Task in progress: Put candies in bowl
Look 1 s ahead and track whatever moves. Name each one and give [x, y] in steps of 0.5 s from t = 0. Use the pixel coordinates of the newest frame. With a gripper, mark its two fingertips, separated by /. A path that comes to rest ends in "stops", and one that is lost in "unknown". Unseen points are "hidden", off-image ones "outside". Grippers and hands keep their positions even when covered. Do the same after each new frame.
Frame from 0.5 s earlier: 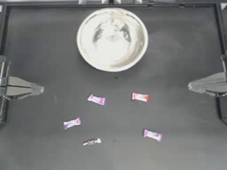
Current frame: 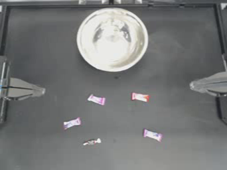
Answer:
left gripper: [45, 90]/[45, 93] [50, 83]/[47, 107] [59, 88]/[60, 110]
right gripper: [190, 84]/[190, 87] [190, 74]/[194, 102] [188, 74]/[193, 103]

